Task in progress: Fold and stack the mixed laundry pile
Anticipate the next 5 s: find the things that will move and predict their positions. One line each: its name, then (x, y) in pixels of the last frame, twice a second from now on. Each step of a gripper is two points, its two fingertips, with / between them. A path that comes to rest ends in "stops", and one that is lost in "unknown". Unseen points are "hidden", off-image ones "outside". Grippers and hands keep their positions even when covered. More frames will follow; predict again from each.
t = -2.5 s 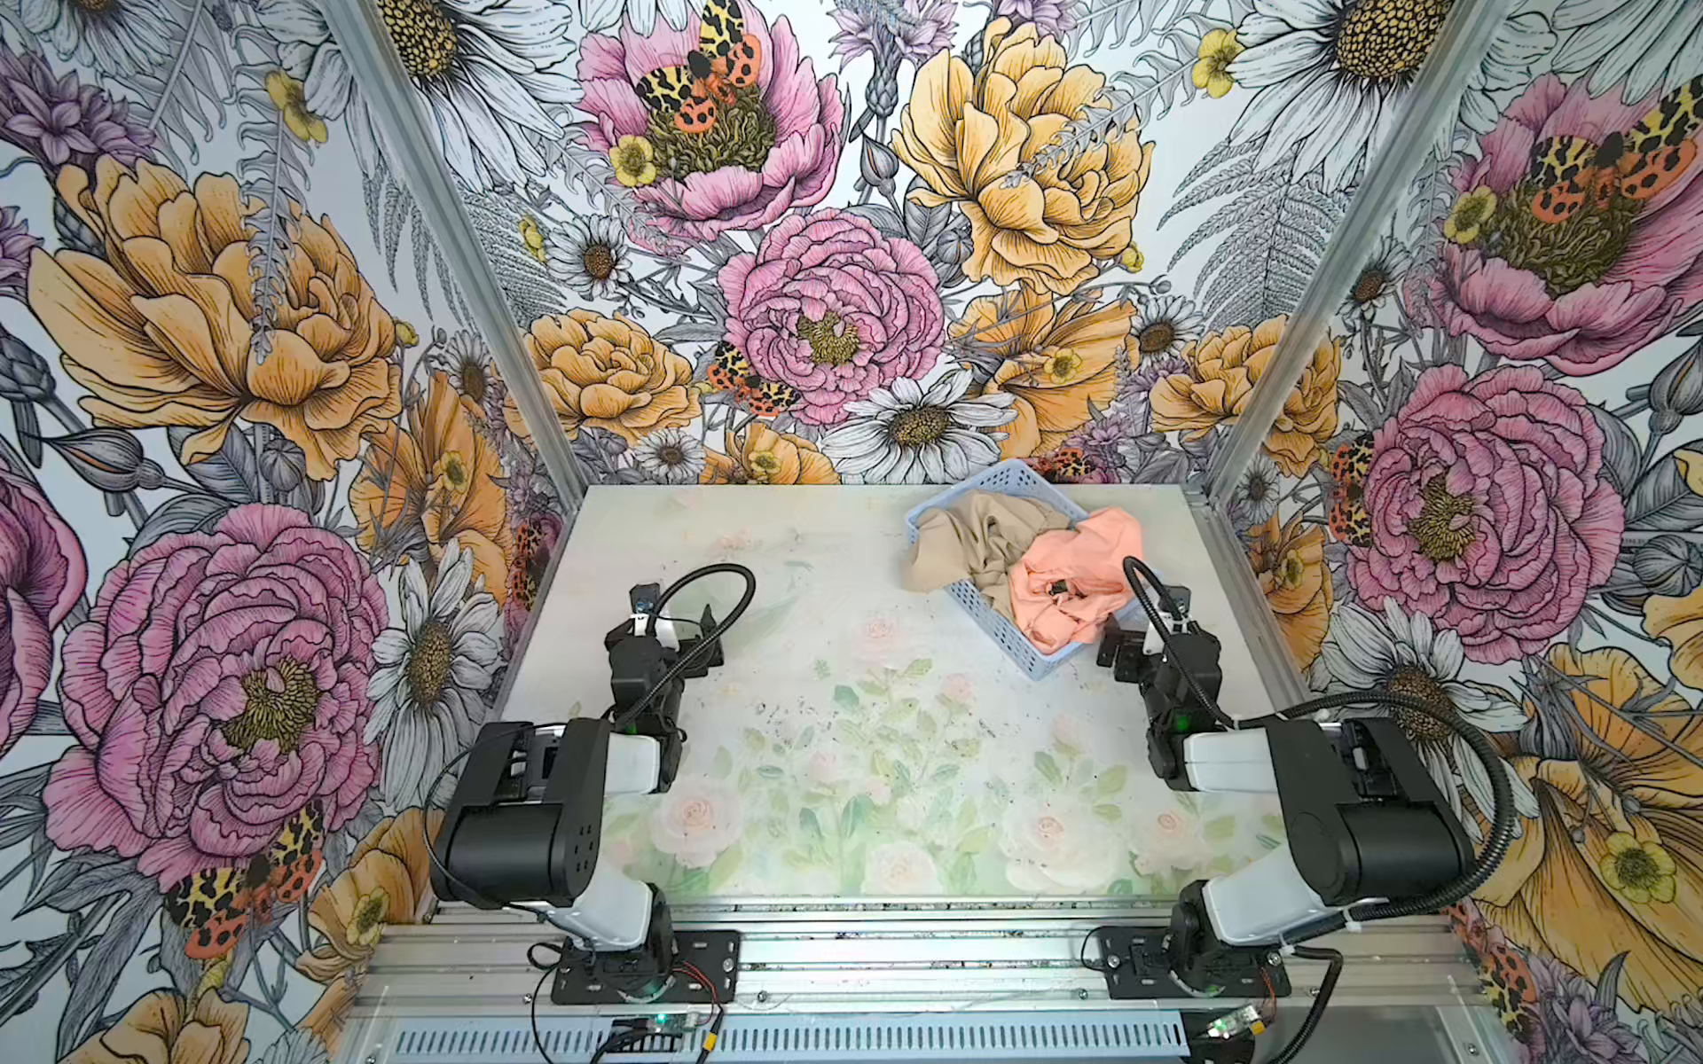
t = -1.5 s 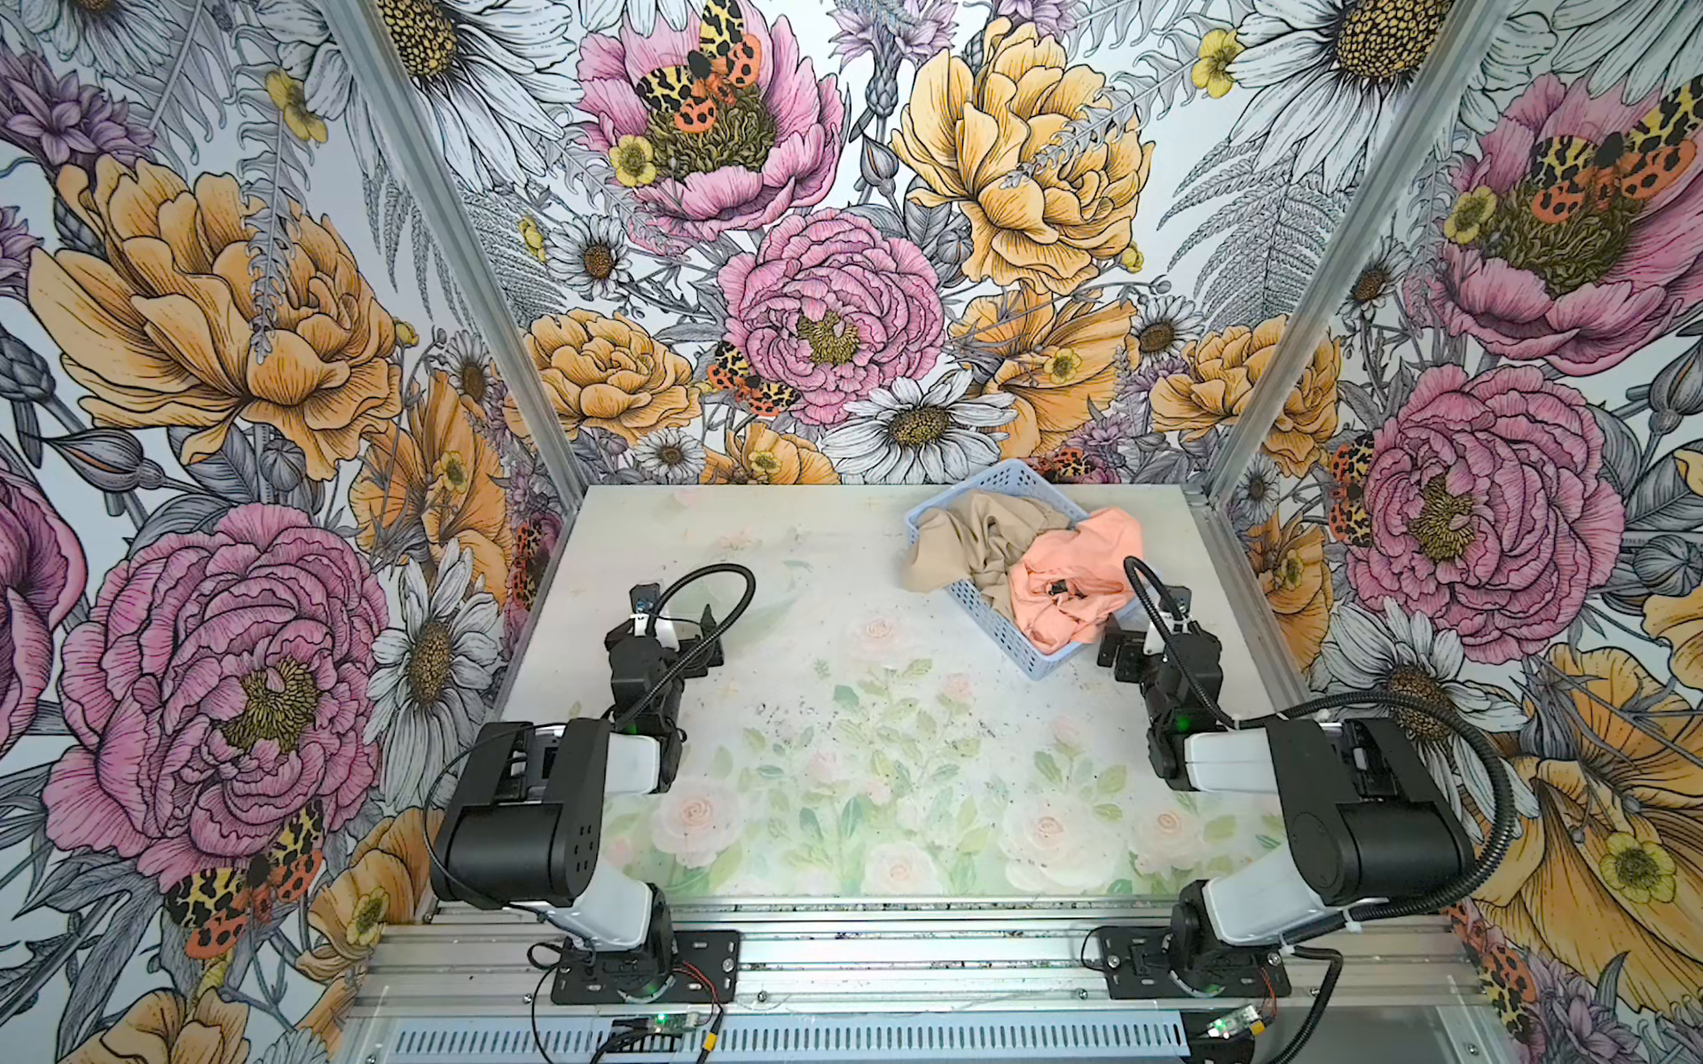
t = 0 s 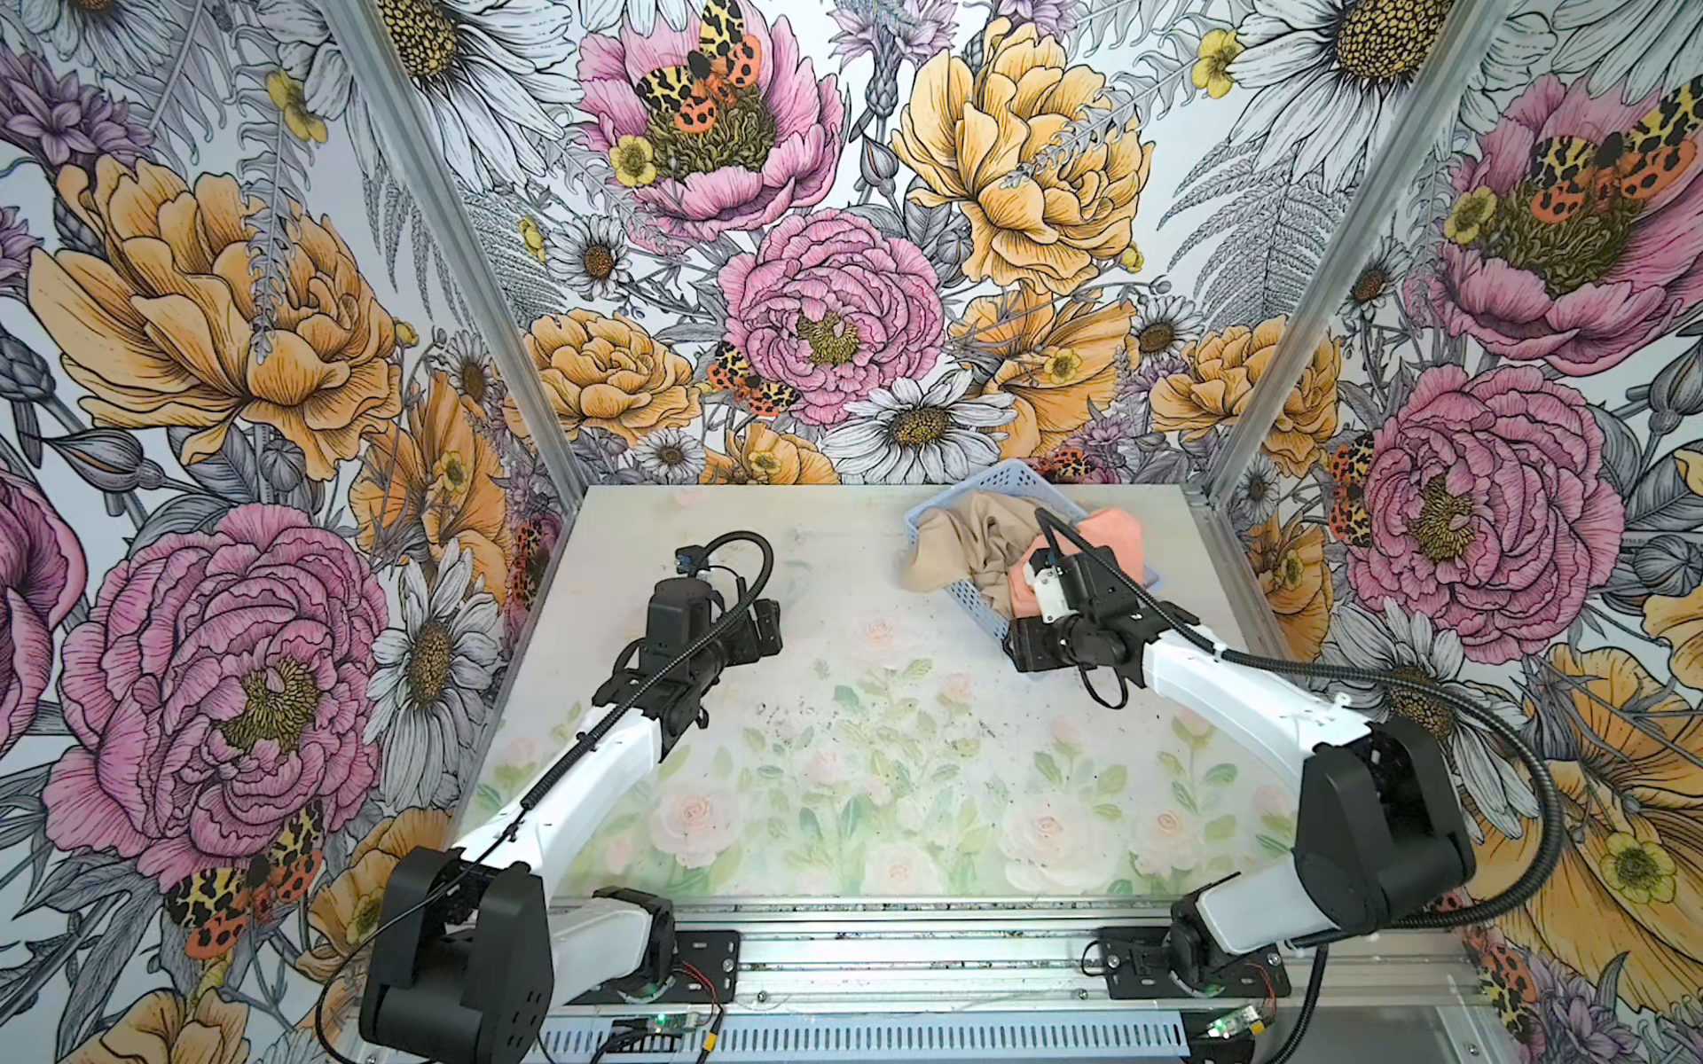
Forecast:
peach printed T-shirt: (1072, 577) (1075, 575) (1162, 575) (1205, 577) (1197, 579) (1193, 576) (1154, 524) (950, 548) (923, 657) (953, 668) (951, 668)
light blue plastic basket: (1027, 564) (1027, 564) (1119, 559) (1177, 552) stops
beige drawstring garment: (982, 545) (982, 543) (1074, 523) (1134, 509) (1139, 508) (1139, 508) (1147, 521) stops
robot's left gripper: (714, 619)/(777, 608) (712, 624)/(775, 611) (716, 627)/(778, 615) (729, 629)/(791, 619) (740, 628)/(803, 620) (746, 632)/(808, 624) (732, 590)/(797, 581) (668, 600)/(738, 581) (660, 614)/(730, 592) (778, 680)/(838, 676) (881, 649)/(904, 653)
robot's right gripper: (1006, 645)/(1044, 640) (1010, 645)/(1027, 642) (1083, 620)/(1086, 620) (1104, 590)/(1131, 591) (1165, 535)/(1233, 552) (1180, 576)/(1182, 576) (1210, 405)/(1213, 406) (944, 478)/(946, 477) (961, 560)/(988, 562) (973, 649)/(1018, 642) (1005, 672)/(1052, 670)

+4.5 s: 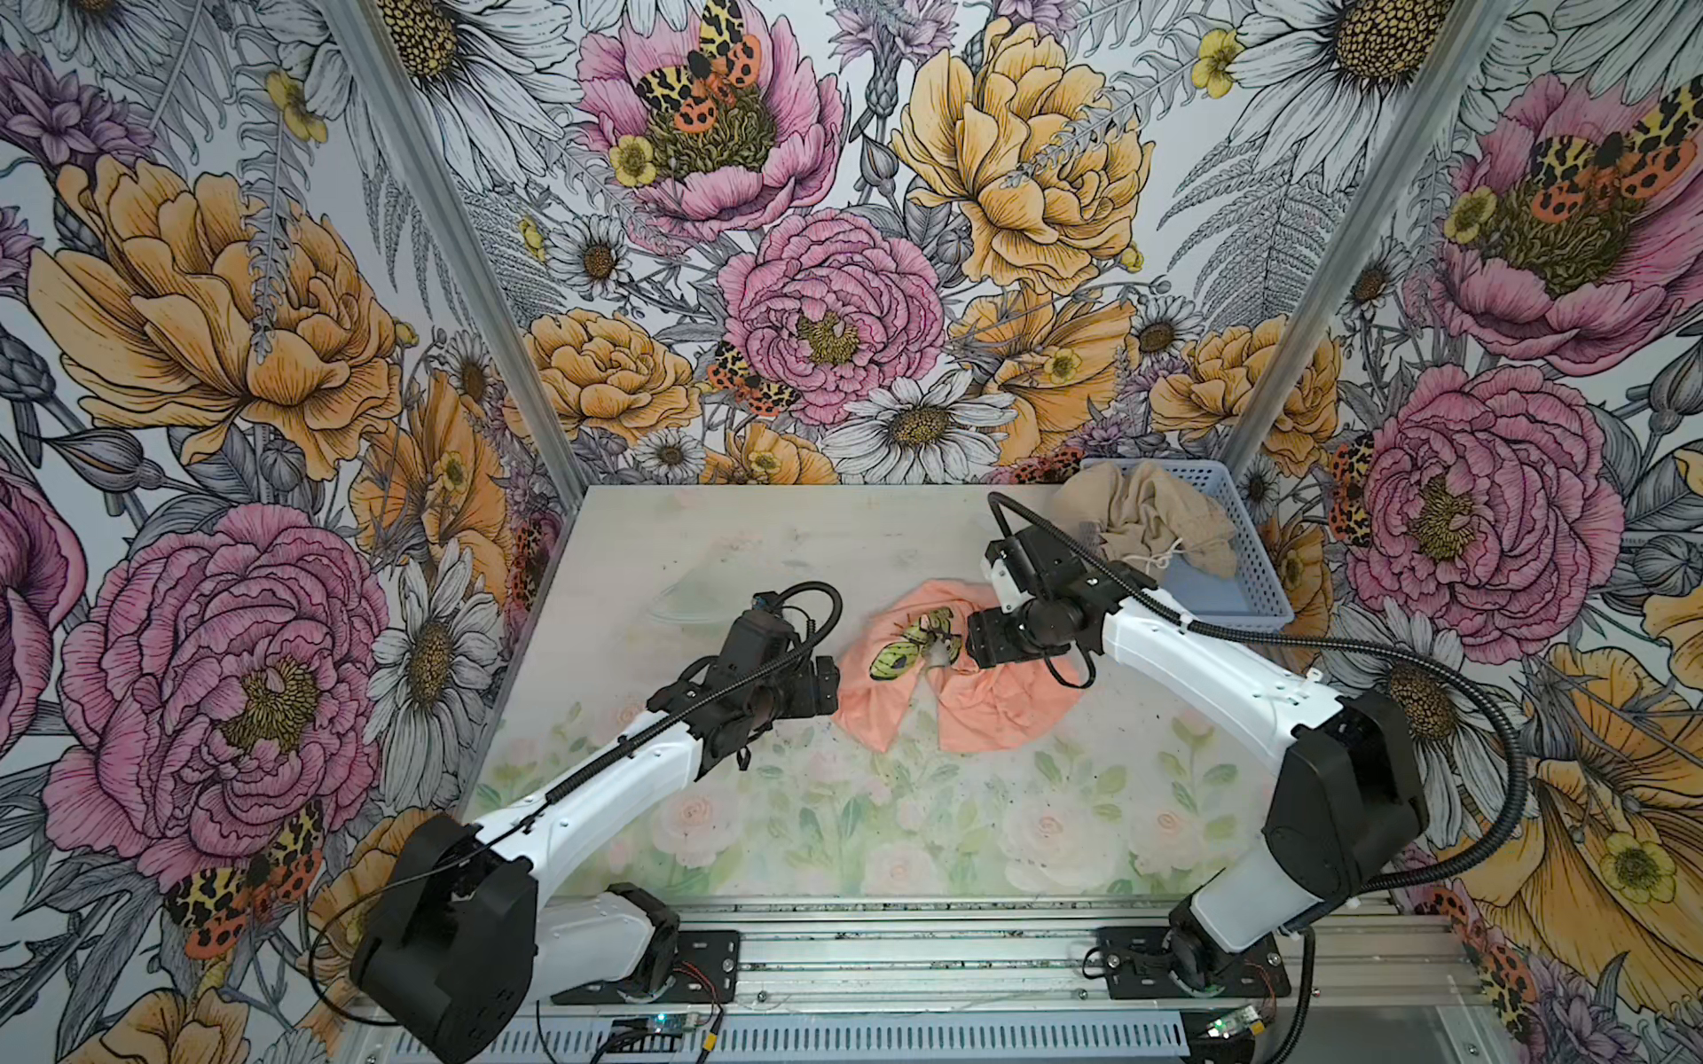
peach printed T-shirt: (953, 668) (951, 668) (951, 668) (952, 670) (961, 670) (942, 645) (910, 612) (899, 633) (846, 593) (884, 638) (910, 649)
robot's left gripper: (778, 680)/(838, 676) (881, 649)/(904, 653) (880, 635)/(881, 635) (873, 645)/(914, 654) (879, 637)/(881, 637) (809, 610)/(810, 610) (777, 590)/(778, 590) (762, 586)/(764, 587) (742, 491)/(743, 492) (887, 496)/(899, 502) (821, 565)/(886, 580)
robot's right gripper: (973, 649)/(1018, 642) (1005, 672)/(1052, 670) (981, 655)/(1006, 656) (995, 642)/(996, 642) (1020, 622)/(1021, 622) (1059, 581)/(1059, 581) (1018, 539)/(1018, 539) (1015, 570)/(1016, 569) (950, 613)/(951, 613) (907, 682)/(936, 682) (995, 651)/(1034, 658)

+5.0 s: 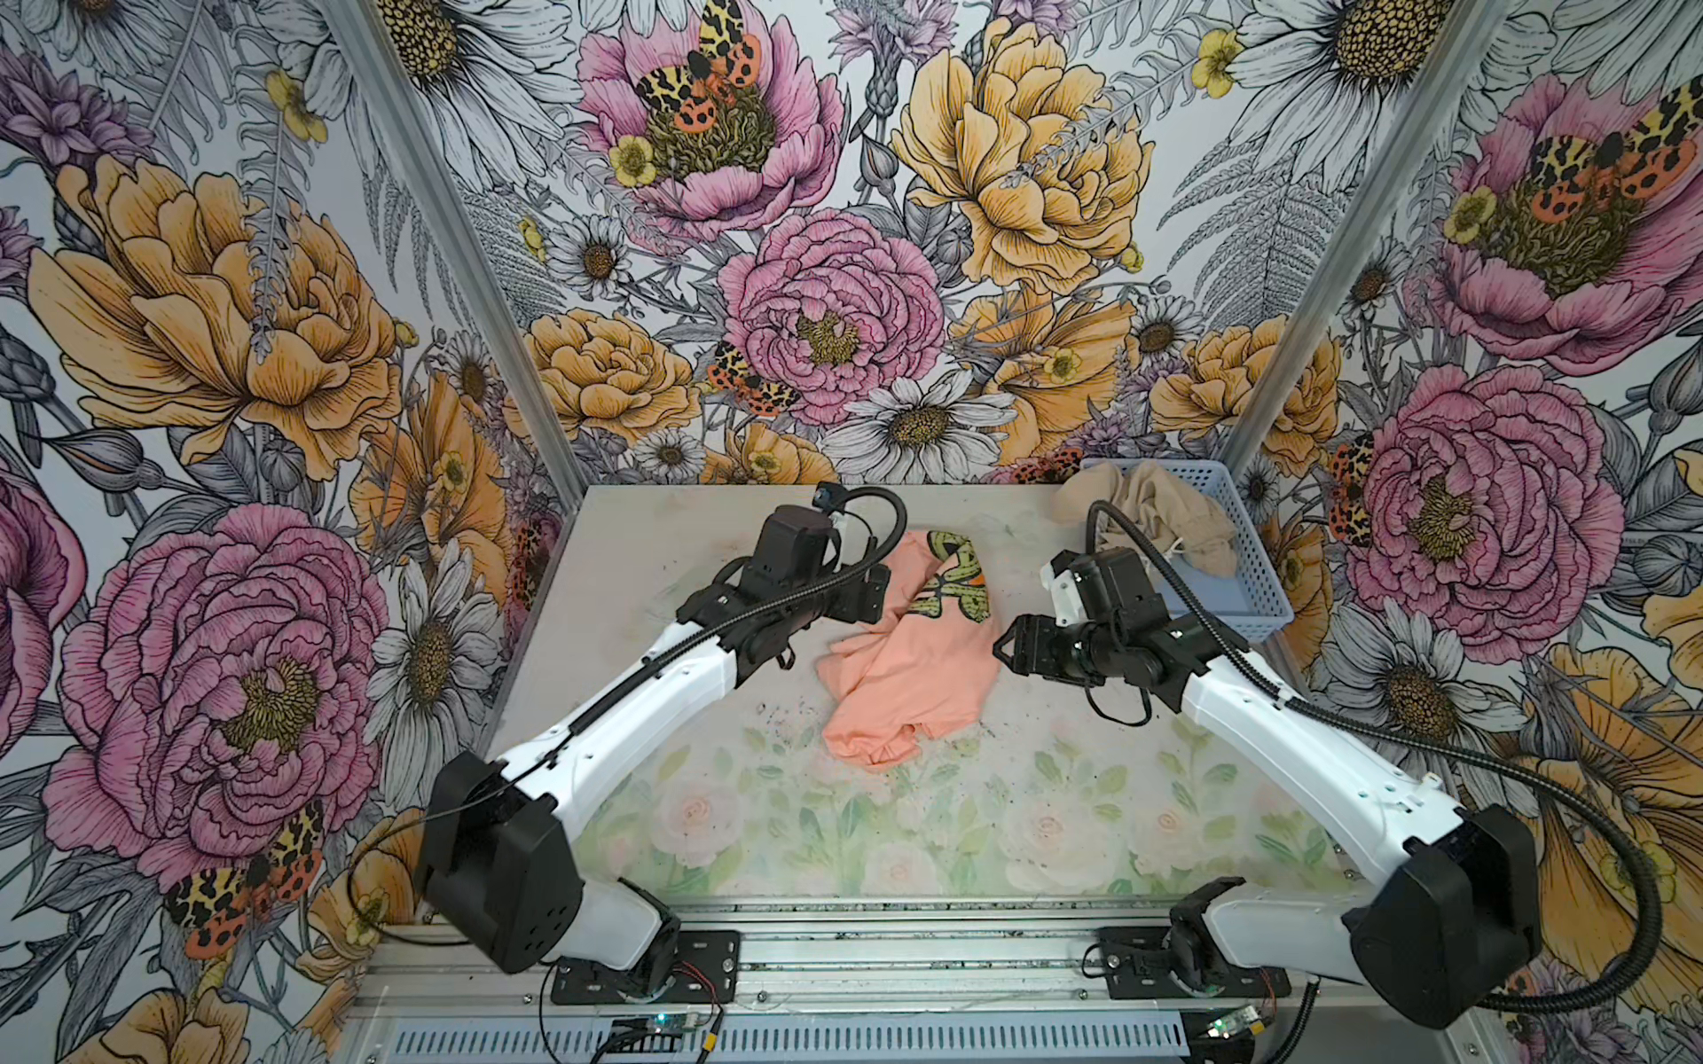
peach printed T-shirt: (910, 649) (910, 649) (910, 649) (911, 648) (918, 644) (971, 617) (886, 708) (890, 708) (894, 708) stops
robot's left gripper: (821, 565)/(886, 580) (807, 718)/(853, 719) (821, 746)/(857, 747) (836, 736)/(837, 736) (790, 652)/(791, 652) (752, 597)/(752, 597) (723, 639)/(724, 639) (724, 642)/(724, 642) (724, 654)/(724, 654) (732, 659)/(733, 659) (737, 662)/(737, 663)
robot's right gripper: (995, 651)/(1034, 658) (986, 639)/(1022, 649) (969, 645)/(1004, 655) (972, 631)/(975, 632) (1010, 597)/(1011, 597) (1033, 520)/(1041, 521) (1013, 644)/(1050, 648) (986, 713)/(1011, 718) (1042, 643)/(1043, 644) (992, 684)/(1025, 687) (984, 789)/(1016, 794)

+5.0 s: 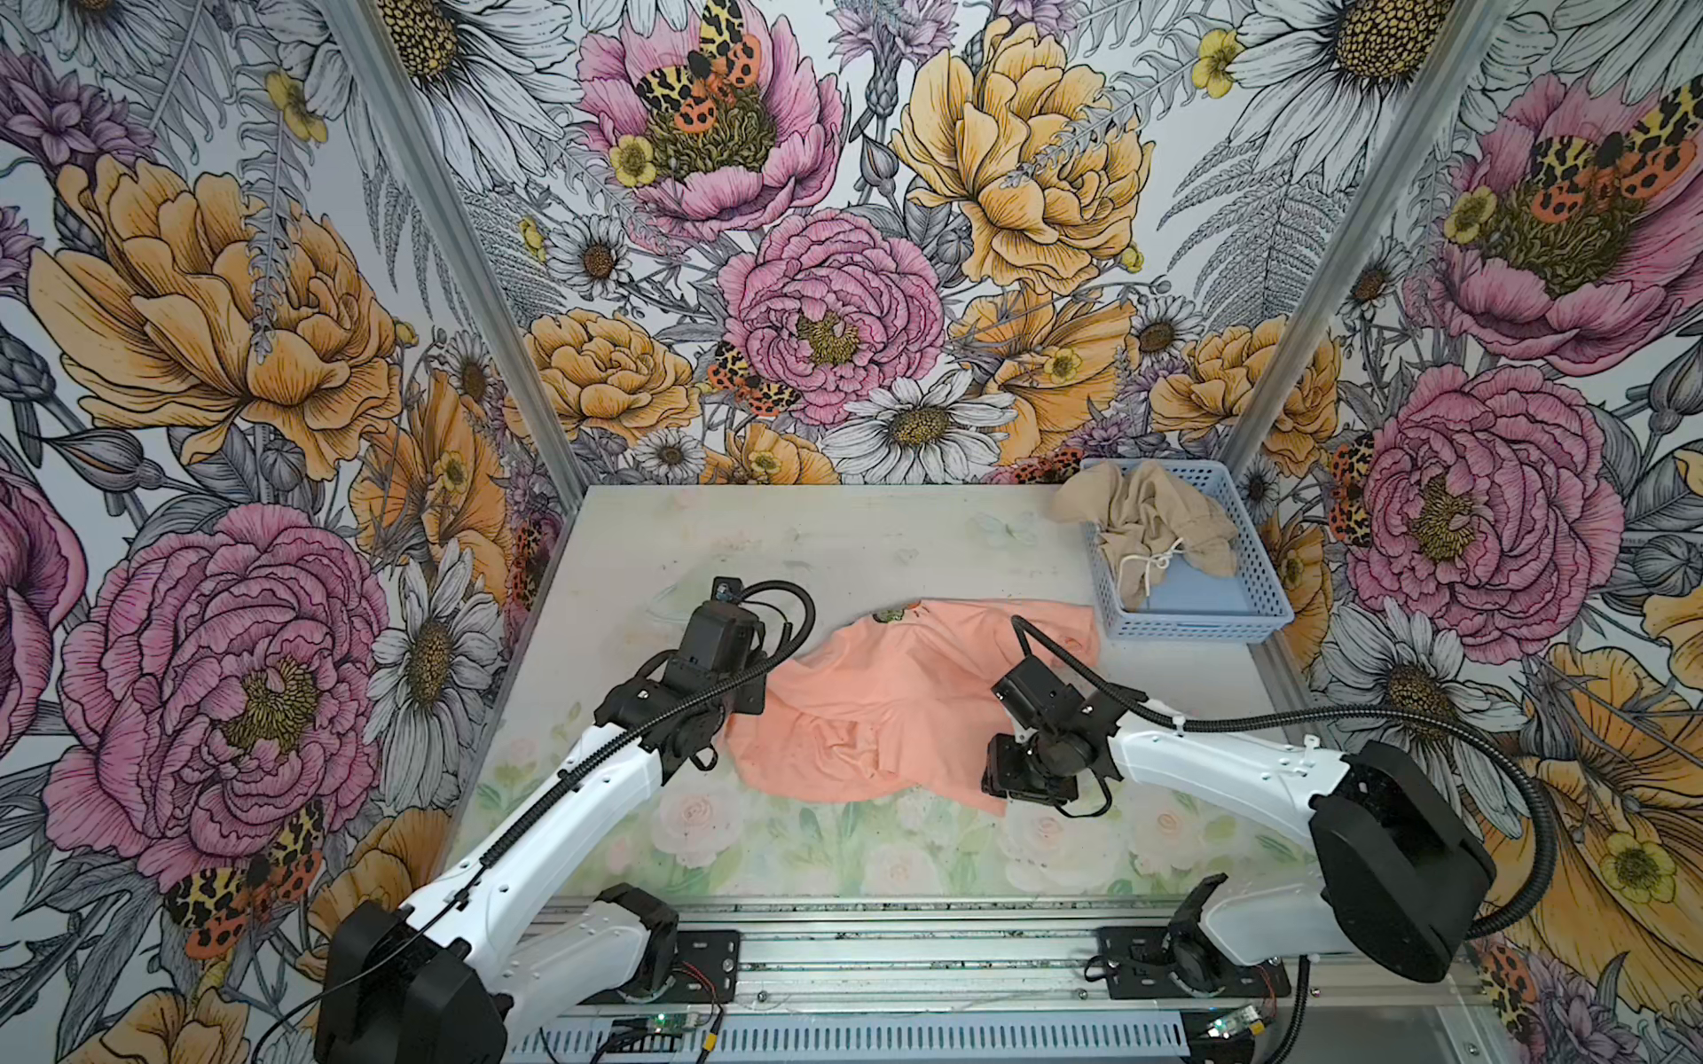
peach printed T-shirt: (905, 702) (905, 702) (907, 686) (918, 615) (952, 641) (931, 689) (931, 684) (908, 672) (895, 680) stops
robot's left gripper: (737, 662)/(737, 663) (735, 663)/(735, 663) (742, 664)/(743, 664) (769, 547)/(769, 547) (821, 688)/(861, 711) (760, 701)/(811, 694) (798, 699)/(798, 699) (766, 601)/(767, 601) (734, 659)/(750, 658) (716, 704)/(763, 692) (721, 763)/(747, 750)
robot's right gripper: (984, 789)/(1016, 794) (984, 802)/(1006, 805) (1032, 721)/(1032, 721) (1127, 475)/(1127, 475) (1156, 628)/(1157, 628) (1140, 646)/(1141, 646) (1131, 641)/(1132, 641) (1140, 590)/(1141, 591) (1138, 606)/(1139, 607) (1127, 611)/(1127, 611) (1121, 614)/(1122, 614)

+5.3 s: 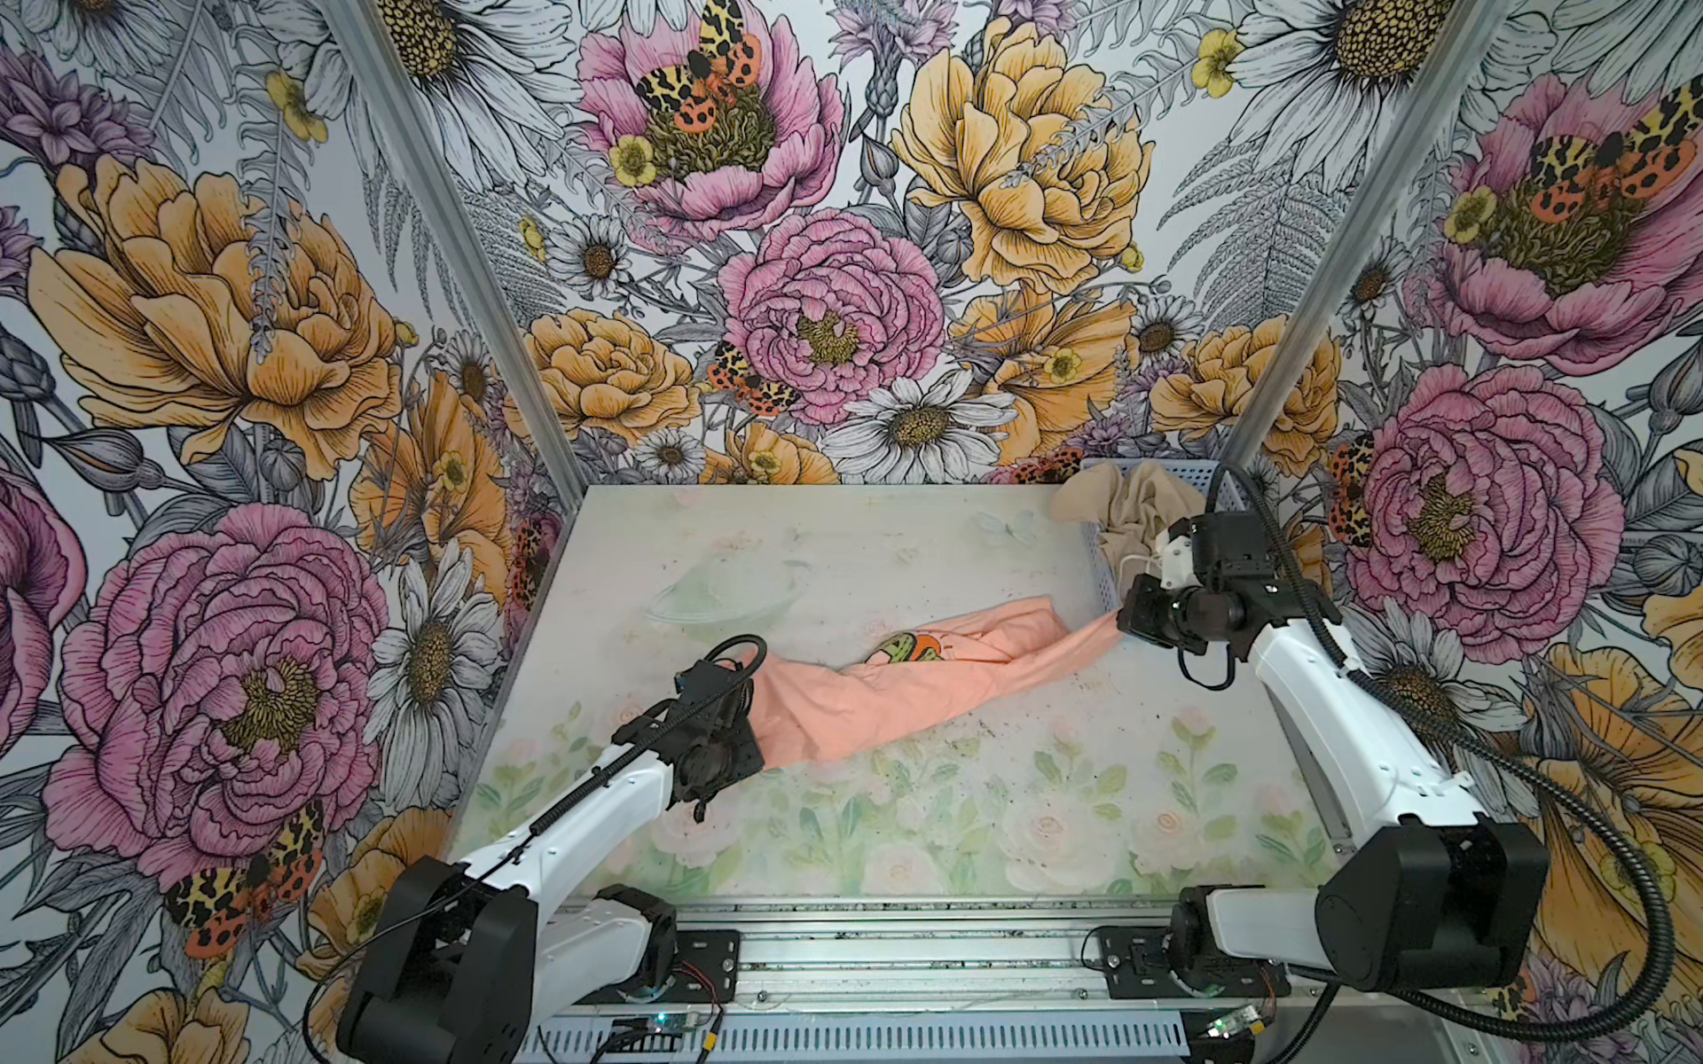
peach printed T-shirt: (899, 689) (899, 689) (899, 689) (899, 689) (899, 689) (899, 689) (893, 678) (882, 617) (923, 550) (902, 486) (882, 404)
robot's left gripper: (726, 768)/(751, 755) (730, 769)/(750, 760) (732, 770)/(751, 761) (731, 774)/(751, 765) (733, 773)/(748, 766) (741, 767)/(743, 767) (715, 683)/(716, 683) (609, 519)/(609, 519) (492, 349)/(492, 349) (537, 281)/(537, 281) (556, 206)/(556, 206)
robot's right gripper: (1121, 617)/(1121, 617) (1120, 619)/(1121, 620) (1120, 622)/(1121, 622) (1120, 622)/(1121, 622) (1120, 623)/(1121, 623) (1120, 624)/(1121, 624) (1129, 602)/(1130, 602) (1198, 477)/(1198, 478) (1379, 242)/(1379, 243) (1247, 170)/(1247, 170) (1229, 131)/(1229, 131)

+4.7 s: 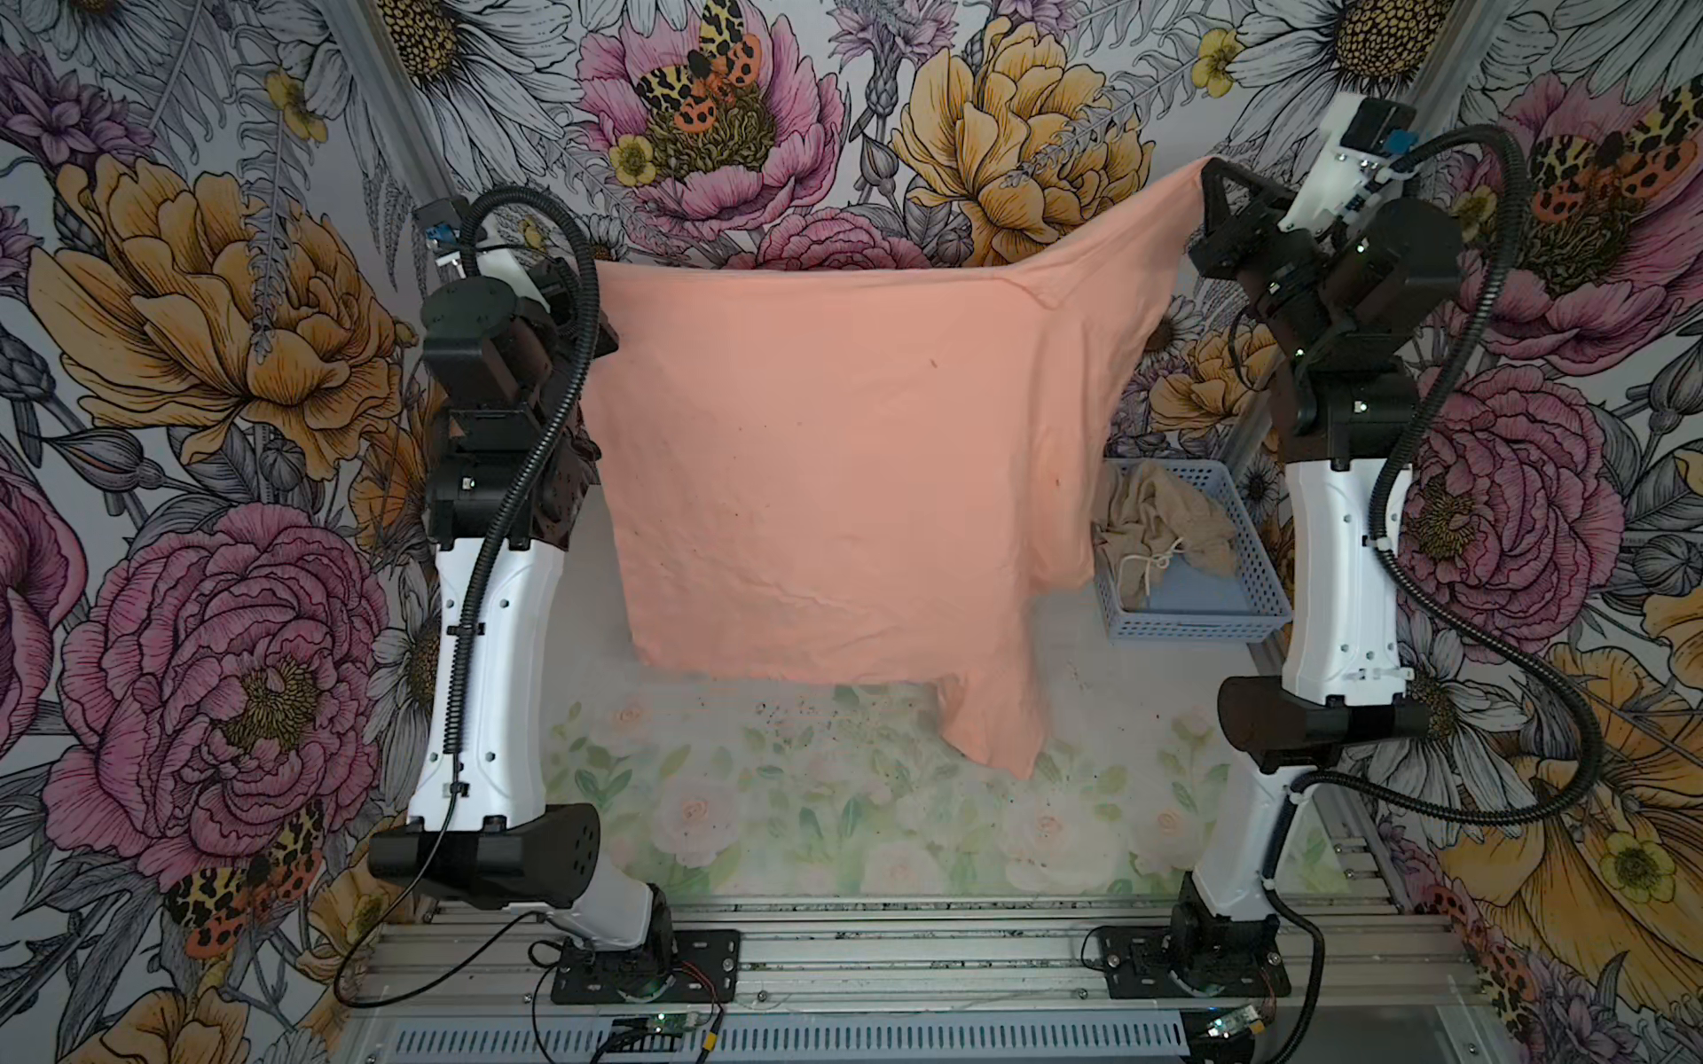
peach printed T-shirt: (868, 460) (891, 366) (880, 456) (857, 607) (857, 634) (860, 650) (863, 668) (866, 682) stops
robot's left gripper: (549, 263)/(550, 263) (544, 199)/(544, 199) (567, 491)/(567, 491) (634, 687)/(634, 687) (622, 738)/(622, 738) (615, 760)/(615, 760) (599, 793)/(600, 792) (625, 816)/(625, 816) (639, 794)/(639, 793) stops
robot's right gripper: (1216, 163)/(1217, 163) (1257, 124)/(1258, 124) (1158, 435)/(1159, 435) (1130, 626)/(1130, 626) (1149, 651)/(1149, 651) (1156, 694)/(1156, 694) (1168, 736)/(1168, 736) (1145, 712)/(1146, 713) (1099, 668)/(1099, 668) (1072, 644)/(1073, 644) (1062, 642)/(1063, 642)

